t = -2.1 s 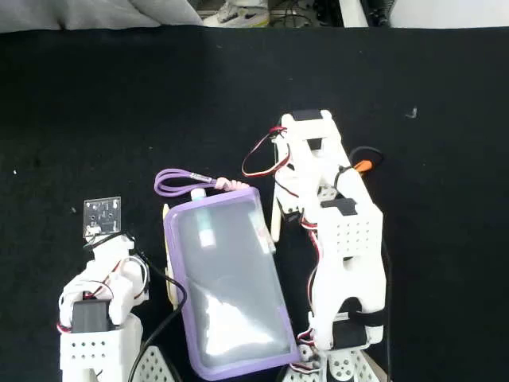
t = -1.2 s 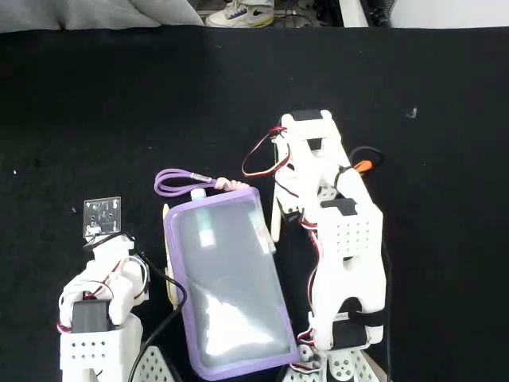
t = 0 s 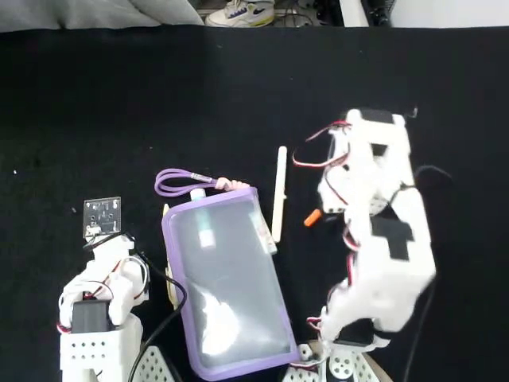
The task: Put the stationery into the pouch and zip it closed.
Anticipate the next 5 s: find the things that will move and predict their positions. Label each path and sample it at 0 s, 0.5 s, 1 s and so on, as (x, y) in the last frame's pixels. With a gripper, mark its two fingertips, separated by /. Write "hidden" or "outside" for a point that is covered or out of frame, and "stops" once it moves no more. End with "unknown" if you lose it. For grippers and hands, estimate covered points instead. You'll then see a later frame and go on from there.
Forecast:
purple mesh zipper pouch: (230, 283) (230, 283) (227, 284) (223, 286) (216, 286) (216, 286) (216, 286) (216, 286) (216, 286) (217, 285) (228, 282)
eraser in mint sleeve: (262, 232) (262, 232) hidden hidden (262, 232) (262, 232) hidden (262, 232) (262, 232) (264, 232) (275, 232)
green and white glue stick: (203, 218) (203, 218) (202, 218) (199, 218) (191, 220) stops
left gripper: (116, 267)/(108, 267) (116, 267)/(108, 267) (116, 267)/(108, 267) (116, 267)/(108, 267) (116, 267)/(108, 267) (116, 267)/(108, 267) (116, 267)/(108, 267) (116, 267)/(108, 267) (116, 267)/(108, 267) (126, 265)/(114, 265) (179, 255)/(154, 252)
right gripper: (327, 220)/(335, 220) (309, 246)/(318, 242) (277, 261)/(285, 256) (257, 256)/(265, 251) (247, 235)/(255, 230) (240, 226)/(248, 221) (237, 295)/(242, 287) (241, 328)/(244, 319) (246, 288)/(251, 280) (314, 146)/(323, 148) (332, 147)/(341, 150)

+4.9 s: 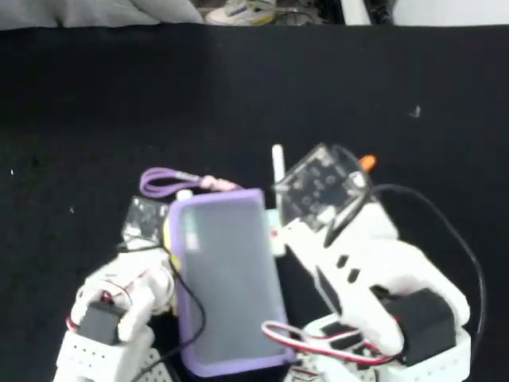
purple mesh zipper pouch: (228, 282) (229, 282) (229, 282) (229, 282) (229, 281) (226, 280) (222, 278) (216, 276) (222, 278) (227, 280) (224, 271)
left gripper: (176, 255)/(151, 253) (199, 255)/(169, 247) (235, 250)/(207, 241) (215, 215)/(190, 207) (202, 223)/(175, 216) (201, 221)/(175, 216) (193, 216)/(169, 211) (183, 210)/(161, 205) (189, 211)/(169, 206) (195, 212)/(177, 207) (208, 192)/(185, 187)

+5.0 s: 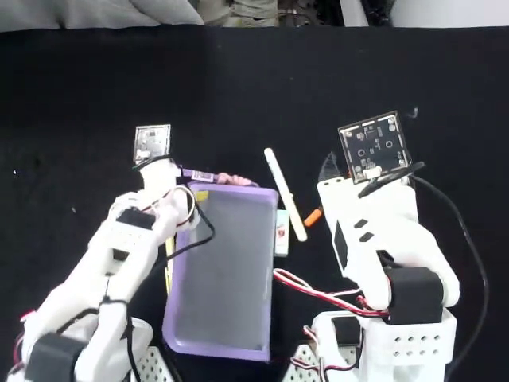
purple mesh zipper pouch: (224, 271) (216, 264) (213, 261) (214, 263) stops
left gripper: (208, 192)/(185, 187) (198, 178)/(178, 174) (199, 158)/(177, 160) (182, 154)/(165, 164) (165, 145)/(151, 161) (75, 147)/(69, 166) (14, 163)/(14, 183) (9, 167)/(11, 187) stops
right gripper: (332, 151)/(341, 155) (330, 151)/(340, 155) (330, 149)/(340, 154) (330, 149)/(340, 154) (329, 149)/(340, 153) (274, 157)/(289, 152) (213, 154)/(233, 142) (188, 163)/(210, 151) (178, 171)/(199, 158) (181, 175)/(196, 164) (185, 175)/(192, 169)

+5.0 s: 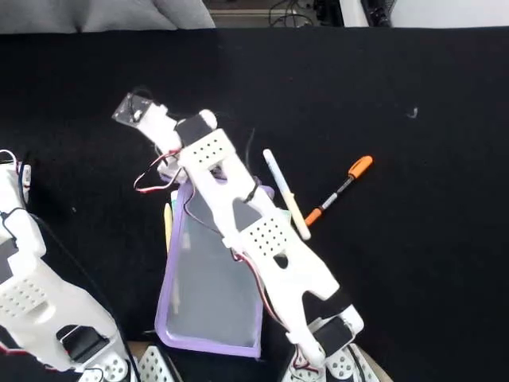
purple mesh zipper pouch: (216, 267) (214, 263) (208, 245) (223, 122) (226, 136) (227, 139) (223, 156) stops
left gripper: (7, 169)/(10, 189) (7, 169)/(10, 189) (7, 169)/(10, 189) (7, 169)/(10, 189) (7, 169)/(10, 189) (7, 169)/(10, 189) (7, 169)/(10, 189) (7, 169)/(10, 189) (19, 174)/(29, 184) (88, 174)/(108, 161) (108, 167)/(134, 152)
right gripper: (185, 175)/(192, 169) (187, 125)/(193, 120) (190, 51)/(198, 47) (216, 8)/(225, 4) (216, 36)/(225, 32) (206, 74)/(214, 70) (208, 161)/(215, 156) (223, 207)/(230, 201) (226, 214)/(236, 206) (226, 208)/(246, 193) (237, 221)/(258, 204)

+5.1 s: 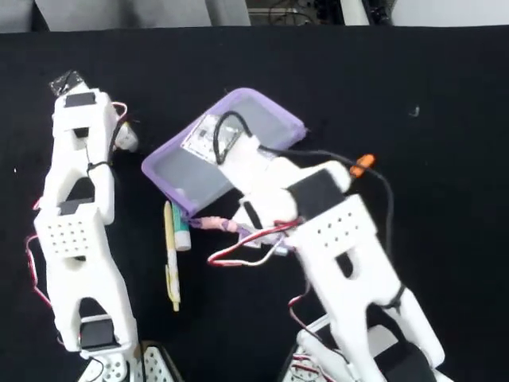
purple mesh zipper pouch: (224, 153) (246, 151) (250, 149) (250, 149) (250, 149) (246, 141) (247, 142) (262, 141) (277, 139) (281, 139) (269, 142)
left gripper: (109, 166)/(135, 151) (149, 161)/(178, 152) (114, 151)/(144, 143) (77, 154)/(107, 145) (62, 167)/(92, 158) (88, 160)/(118, 154) (97, 99)/(125, 83) (142, 119)/(170, 108) (186, 139)/(215, 133) (182, 148)/(211, 144) (105, 138)/(134, 134)
right gripper: (240, 224)/(260, 208) (238, 241)/(257, 222) (238, 246)/(257, 227) (241, 241)/(256, 226) (245, 232)/(254, 223) (247, 204)/(254, 198) (247, 201)/(254, 195) (245, 174)/(253, 168) (243, 147)/(251, 142) (235, 134)/(243, 129) (220, 144)/(227, 138)

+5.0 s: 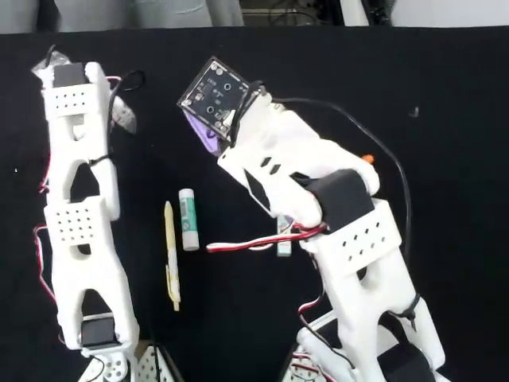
purple mesh zipper pouch: (269, 142) (273, 151) (316, 163) (335, 189) (324, 150) (309, 106) (301, 113) (293, 119) (262, 185) (254, 212) (256, 220)
left gripper: (105, 138)/(134, 134) (131, 94)/(159, 82) (207, 137)/(237, 135) (219, 162)/(249, 159) (212, 182)/(241, 176) (192, 198)/(220, 189) (145, 202)/(169, 188) (97, 206)/(118, 188) (94, 208)/(115, 189) stops
right gripper: (220, 144)/(227, 138) (223, 144)/(231, 138) (239, 125)/(247, 120) (247, 114)/(254, 109) (247, 87)/(255, 82) (244, 65)/(252, 60) (233, 79)/(241, 74) (222, 94)/(230, 88) (209, 150)/(217, 143) (213, 222)/(220, 215) (223, 249)/(230, 242)

